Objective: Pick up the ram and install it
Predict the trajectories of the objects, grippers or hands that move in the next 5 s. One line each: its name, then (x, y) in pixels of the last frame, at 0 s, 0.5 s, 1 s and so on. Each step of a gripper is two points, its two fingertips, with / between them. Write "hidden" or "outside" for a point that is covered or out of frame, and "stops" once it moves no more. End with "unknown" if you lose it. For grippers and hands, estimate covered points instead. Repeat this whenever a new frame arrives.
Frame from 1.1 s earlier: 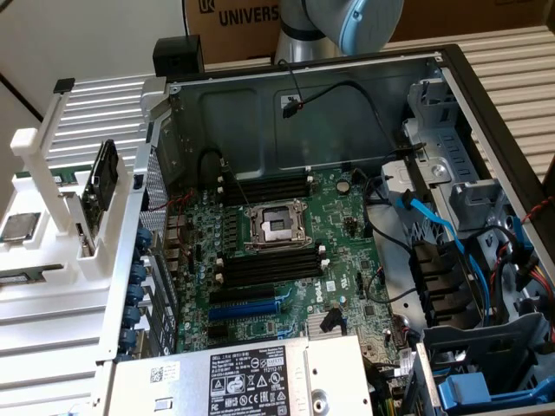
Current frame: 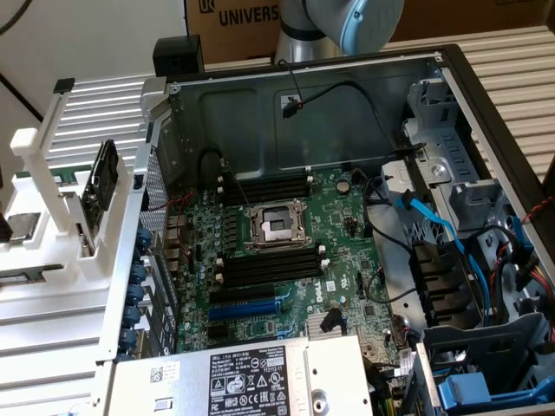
black two-finger gripper: (6, 240)/(2, 223) (11, 249)/(5, 231) (16, 256)/(8, 238) (21, 261)/(12, 244) (24, 265)/(15, 247) (24, 266)/(17, 250) (22, 266)/(19, 252) (21, 267)/(21, 254) stops

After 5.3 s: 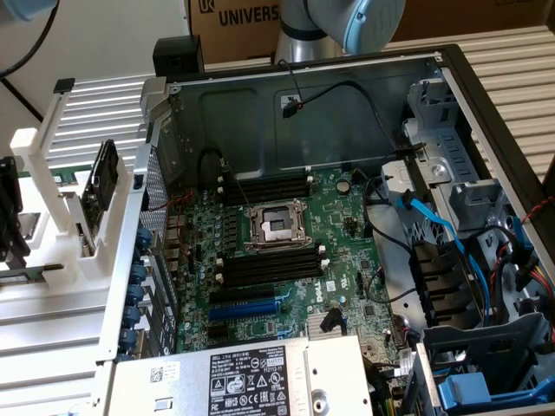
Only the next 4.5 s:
black two-finger gripper: (19, 268)/(23, 255) (20, 270)/(24, 257) (21, 272)/(25, 259) (21, 274)/(26, 261) (23, 277)/(27, 263) (24, 277)/(28, 264) (25, 277)/(29, 264) (26, 278)/(30, 265) stops

